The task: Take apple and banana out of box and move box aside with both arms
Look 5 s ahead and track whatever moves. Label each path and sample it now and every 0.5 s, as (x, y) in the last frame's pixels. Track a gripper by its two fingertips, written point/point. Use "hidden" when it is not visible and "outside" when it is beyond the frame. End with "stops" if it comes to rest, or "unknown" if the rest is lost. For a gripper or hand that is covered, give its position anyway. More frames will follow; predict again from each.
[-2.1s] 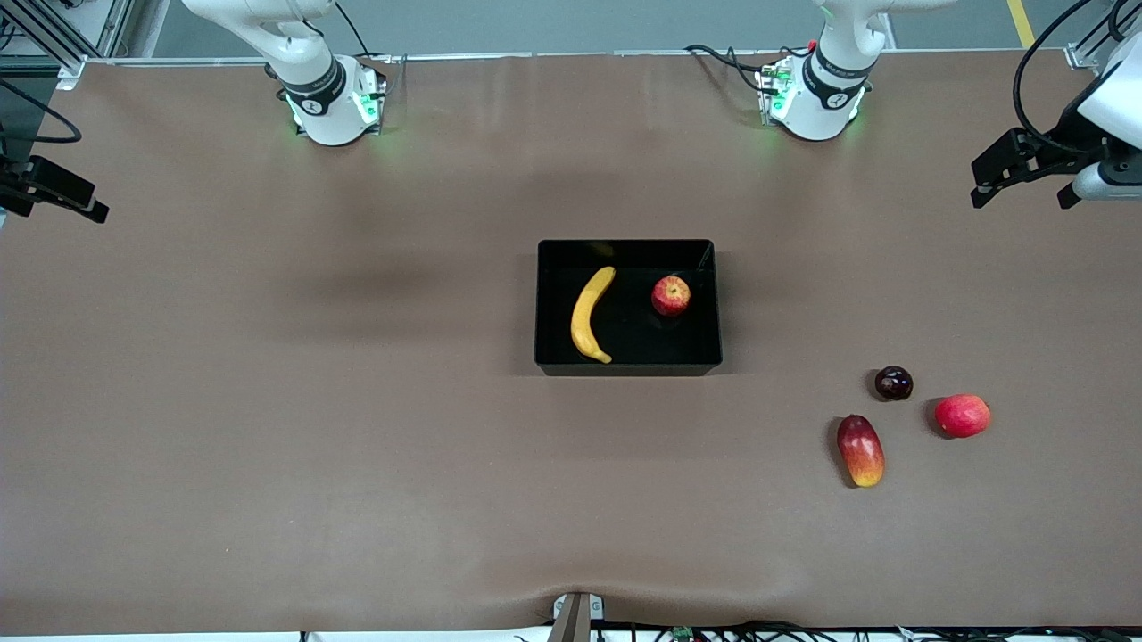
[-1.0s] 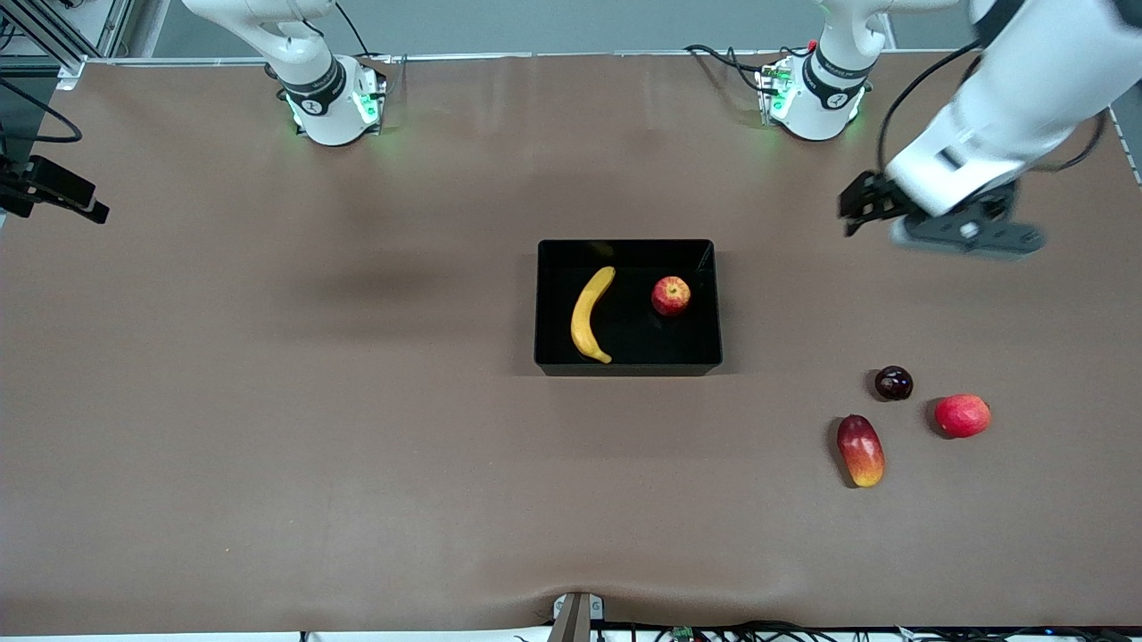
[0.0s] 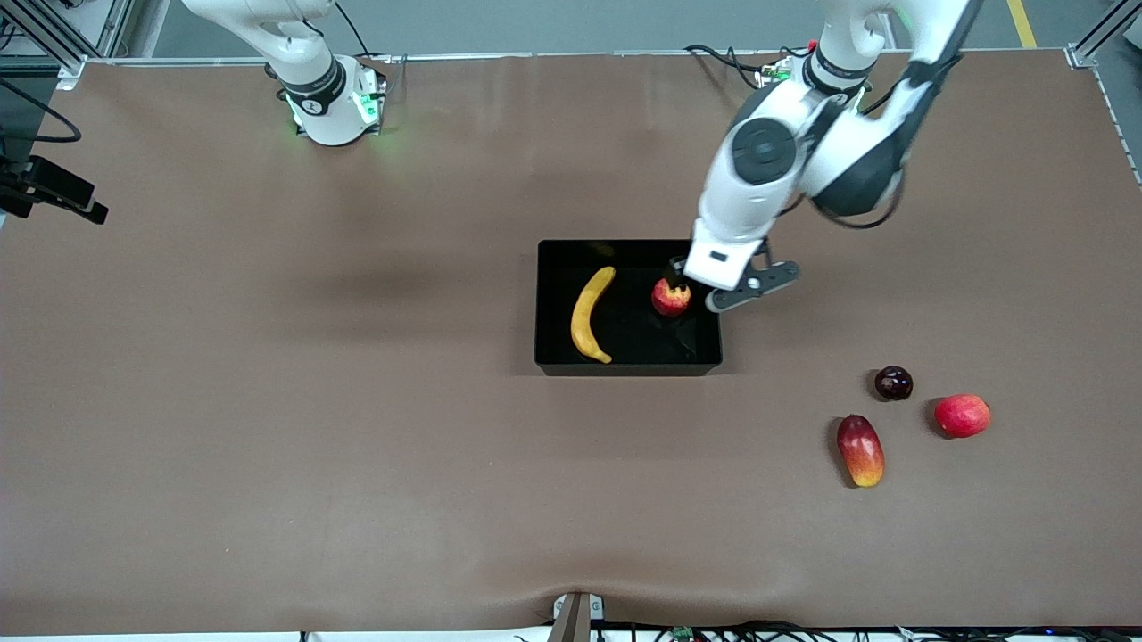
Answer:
red-yellow apple: (671, 294) (671, 294) hidden hidden (643, 312) (710, 332) (803, 367) (882, 416) (920, 458) (915, 471) (915, 471)
robot's left gripper: (682, 286)/(731, 266) (651, 302)/(689, 274) (650, 308)/(685, 279) (653, 308)/(676, 288) (633, 314)/(660, 291) (700, 333)/(732, 310) (792, 368)/(828, 350) (866, 415)/(904, 405) (907, 458)/(944, 455) (901, 469)/(939, 466) (913, 476)/(969, 473)

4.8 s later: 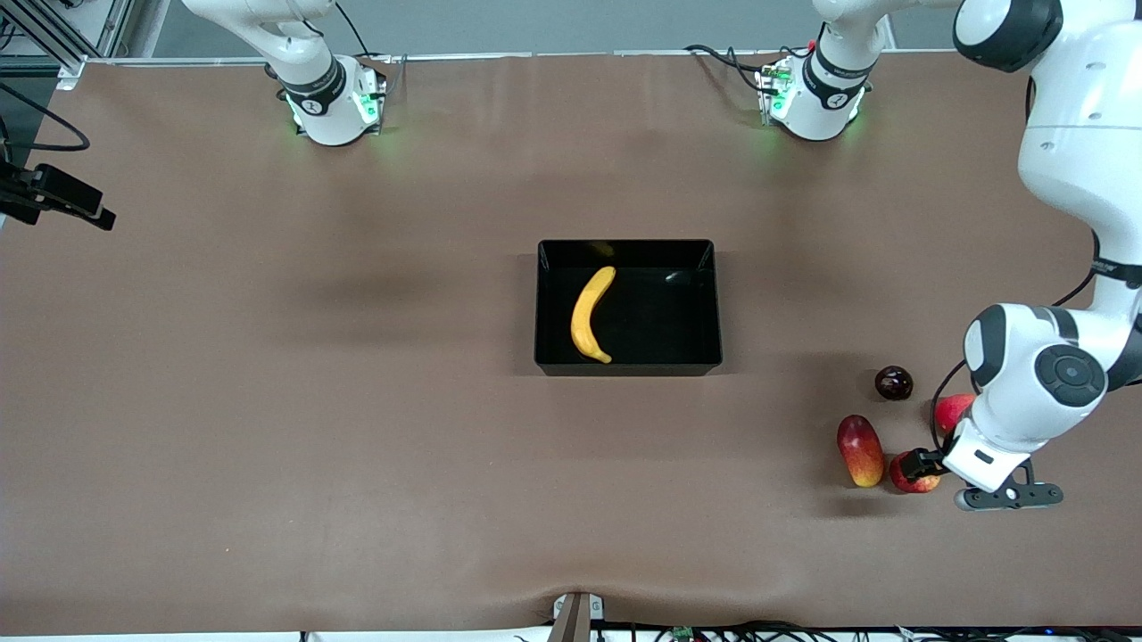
yellow banana: (589, 316) (589, 316) (589, 316) (589, 316) (589, 316) (590, 316) (592, 316) (612, 309) (687, 332) hidden (828, 391)
robot's left gripper: (913, 479)/(967, 475) (850, 444)/(911, 447) (675, 369)/(732, 373) (584, 318)/(635, 323) (564, 316)/(612, 323) (557, 322)/(602, 330) (568, 329)/(589, 333) (588, 320)/(609, 324) (646, 326)/(669, 332) (759, 349)/(781, 357) (800, 380)/(822, 386)
robot's right gripper: (39, 218)/(110, 223) (39, 218)/(110, 223) (39, 218)/(110, 223) (39, 218)/(109, 223) (39, 218)/(109, 223) (45, 222)/(115, 228) (70, 238)/(137, 243) (96, 248)/(161, 251) (166, 245)/(226, 242) (313, 267)/(372, 267) (419, 293)/(473, 294)

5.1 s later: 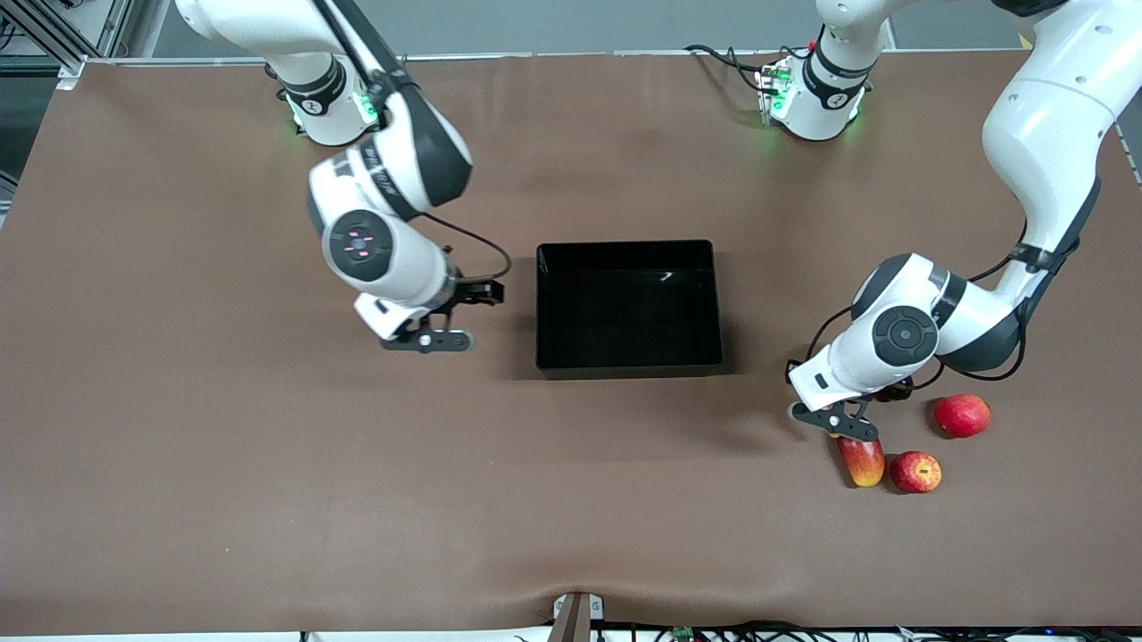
black box: (630, 309) (630, 309) (630, 309) (627, 317) (597, 328) (505, 337) (374, 345) (293, 344) (261, 336) stops
robot's left gripper: (803, 387)/(824, 393) (804, 403)/(824, 409) (798, 410)/(818, 416) (796, 416)/(831, 427) (816, 404)/(876, 417) (849, 366)/(922, 372) (885, 306)/(965, 303) (870, 247)/(952, 243) (896, 215)/(977, 207) (960, 201)/(1040, 198) (954, 196)/(1031, 193)
robot's right gripper: (437, 298)/(489, 299) (501, 301)/(551, 303) (524, 300)/(566, 301) (544, 304)/(549, 305) (509, 308)/(512, 309) (410, 313)/(413, 313) (273, 317)/(276, 317) (197, 324)/(200, 324) (171, 317)/(173, 317) (184, 315)/(187, 315) (162, 321)/(191, 321)

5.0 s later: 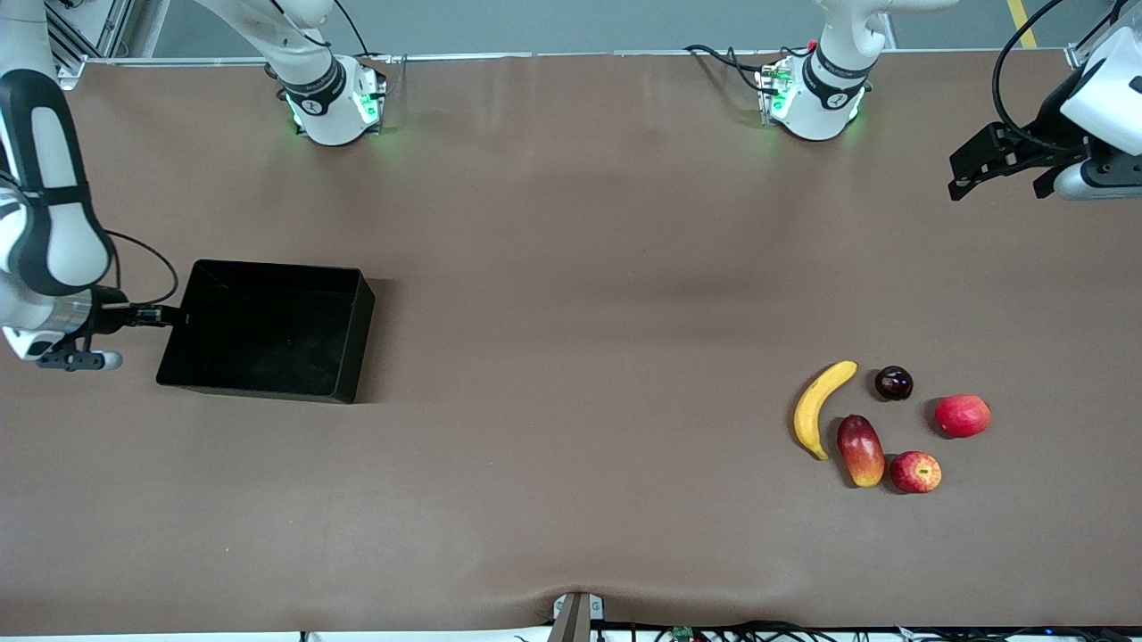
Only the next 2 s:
robot's left gripper: (954, 195)/(1032, 193) (963, 204)/(1042, 199) (978, 206)/(1057, 199) (990, 205)/(1069, 197) (992, 205)/(1071, 197)
robot's right gripper: (164, 321)/(192, 321) (120, 379)/(173, 370) (91, 421)/(158, 403) (93, 327)/(163, 314) (63, 212)/(138, 198)

